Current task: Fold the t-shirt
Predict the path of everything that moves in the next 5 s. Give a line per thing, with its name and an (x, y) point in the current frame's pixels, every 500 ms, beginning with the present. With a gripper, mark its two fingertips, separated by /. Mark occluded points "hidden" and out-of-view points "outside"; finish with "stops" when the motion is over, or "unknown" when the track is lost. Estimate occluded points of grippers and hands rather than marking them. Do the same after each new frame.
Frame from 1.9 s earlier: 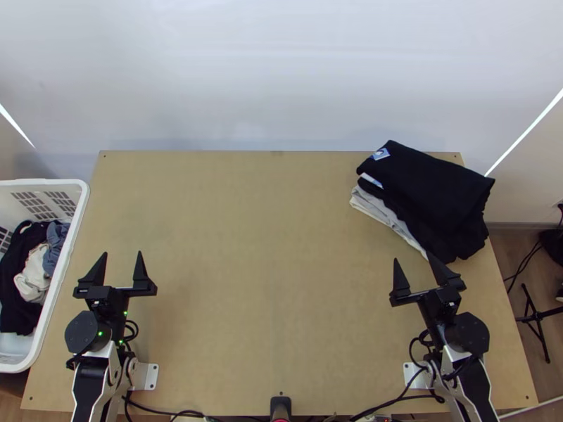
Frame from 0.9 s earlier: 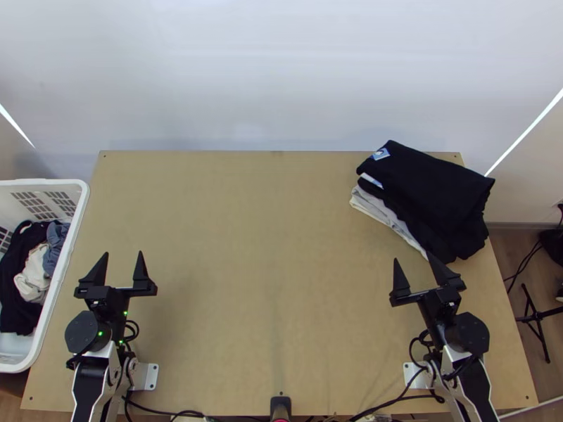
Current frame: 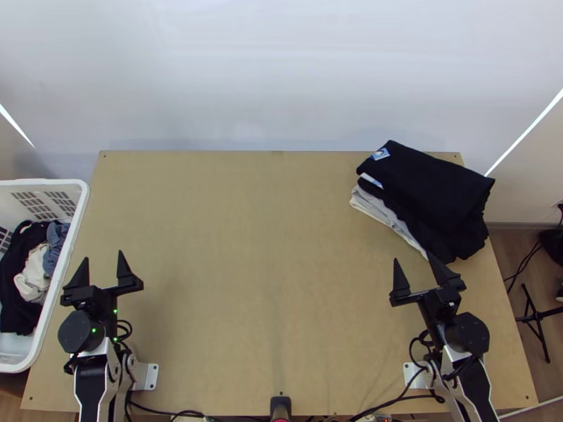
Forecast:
blue t-shirt: (53, 246) (53, 246) (53, 246) (53, 246) (53, 246) (53, 246) (53, 246) (53, 246) (51, 244) (40, 230) (34, 213)
robot's left gripper: (94, 260)/(128, 254) (27, 257)/(68, 240) outside outside/(2, 230) (29, 253)/(44, 233) (50, 246)/(63, 228) (45, 242)/(48, 239) (38, 247)/(46, 241) (63, 251)/(76, 237) (35, 213)/(35, 213) outside

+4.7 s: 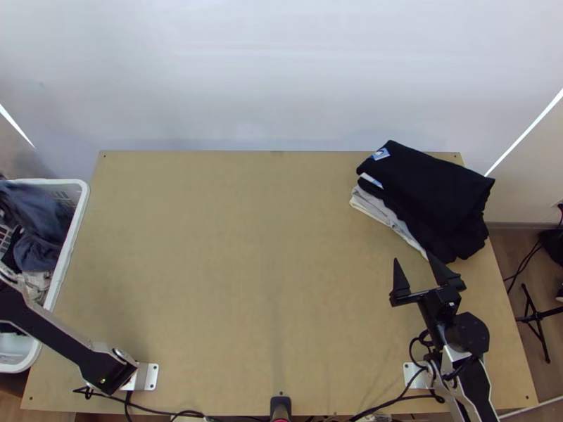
blue t-shirt: (35, 225) (34, 205) (124, 235) (180, 256) (209, 267) (227, 271) (227, 264) (228, 277) (233, 287) stops
robot's left gripper: (4, 190)/(5, 190) outside (111, 200)/(111, 200) (230, 268)/(230, 268) (279, 291)/(285, 299) (262, 216)/(289, 236) (207, 202)/(235, 212) (281, 307)/(297, 323) (265, 340)/(289, 361) (251, 291)/(277, 311) (142, 216)/(173, 215)

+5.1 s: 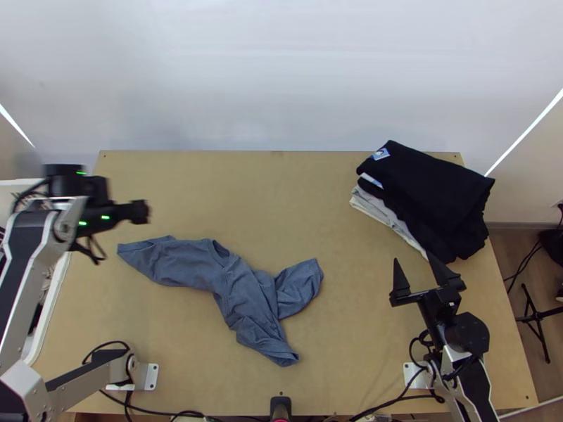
blue t-shirt: (234, 289) (234, 289) (234, 289) (234, 289) (234, 289) (234, 289) (234, 289) (242, 288) (260, 288) stops
robot's left gripper: (120, 213)/(151, 210) (66, 222)/(99, 211) (62, 234)/(95, 219) (75, 230)/(107, 216) (80, 229)/(111, 216) (87, 230)/(117, 217) (88, 228)/(117, 214) (88, 223)/(118, 210) (88, 213)/(119, 202) (82, 214)/(112, 203) (79, 212)/(110, 200)
robot's right gripper: (392, 259)/(426, 252) (392, 259)/(426, 252) (382, 263)/(416, 251) (316, 234)/(343, 208) (218, 233)/(244, 213) (194, 249)/(224, 244) (198, 261)/(214, 259) (238, 246)/(238, 246) (282, 279)/(287, 279) (264, 238)/(279, 233) (250, 227)/(265, 225)

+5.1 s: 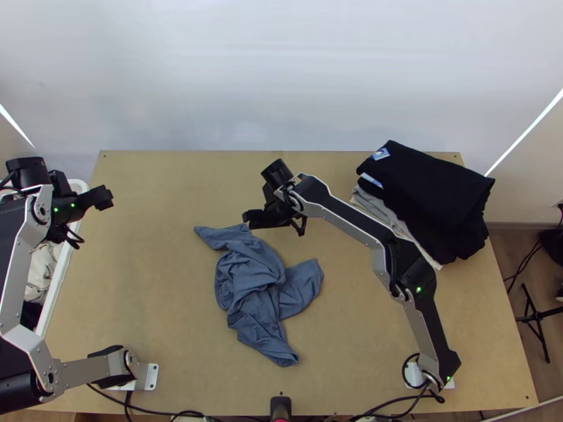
blue t-shirt: (260, 288) (260, 288) (260, 287) (263, 270) (278, 219) (285, 198) (266, 258) (248, 317) (238, 350) stops
robot's left gripper: (79, 211)/(110, 199) (80, 209)/(110, 196) (79, 208)/(109, 196) (77, 205)/(107, 192) (116, 202)/(144, 194) (162, 195)/(188, 190) (170, 198)/(196, 194) (189, 221)/(213, 226) (221, 247)/(235, 265) (240, 276)/(247, 298) (250, 287)/(251, 292)
robot's right gripper: (247, 229)/(262, 228) (247, 243)/(263, 242) (252, 245)/(253, 244) (238, 198)/(238, 198) (258, 112)/(258, 113) (250, 125)/(250, 125) (201, 276)/(201, 276) (263, 278)/(263, 278) (263, 313)/(263, 313) (273, 365)/(273, 365) (272, 362)/(272, 362)

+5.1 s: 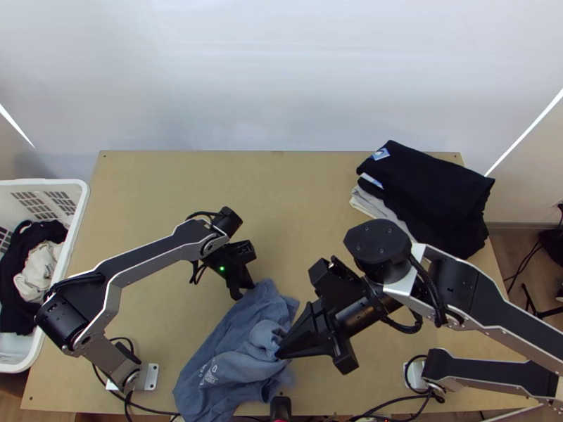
blue t-shirt: (238, 354) (239, 344) (236, 305) (226, 276) (214, 269) (207, 266) stops
robot's left gripper: (252, 289)/(252, 290) (253, 271)/(253, 271) (208, 207)/(208, 207) (150, 205)/(150, 205) (123, 221)/(123, 221) (107, 219)/(107, 219) (119, 187)/(140, 184) (179, 166)/(199, 171) (223, 181)/(239, 198) (248, 194)/(261, 213) (255, 203)/(267, 222)
robot's right gripper: (272, 359)/(272, 359) (272, 345)/(272, 345) (277, 309)/(277, 309) (289, 273)/(289, 273) (291, 271)/(291, 270) (291, 273)/(291, 273) (292, 275)/(292, 275) (290, 280)/(290, 280) (288, 278)/(288, 278) stops

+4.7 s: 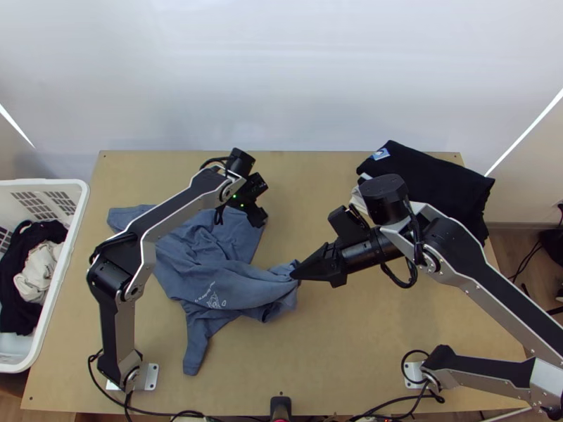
blue t-shirt: (206, 267) (206, 267) (207, 267) (212, 254) (215, 242) (217, 236) (229, 222) (241, 188) (253, 141) (261, 137) (247, 226)
robot's left gripper: (251, 199)/(264, 218) (256, 206)/(267, 224) (260, 218)/(262, 222) (256, 181)/(256, 181) (200, 106)/(200, 106) (152, 90)/(152, 90) (139, 100)/(139, 100) (129, 79)/(129, 79) (75, 31)/(75, 31) outside outside
robot's right gripper: (288, 277)/(288, 277) (289, 274)/(289, 274) (292, 264)/(292, 264) (294, 262)/(294, 262) (295, 264)/(295, 264) (318, 221)/(318, 221) (368, 184)/(368, 184) (379, 128)/(379, 128) (414, 32)/(414, 32) (516, 68)/(516, 68) (496, 189)/(496, 189)

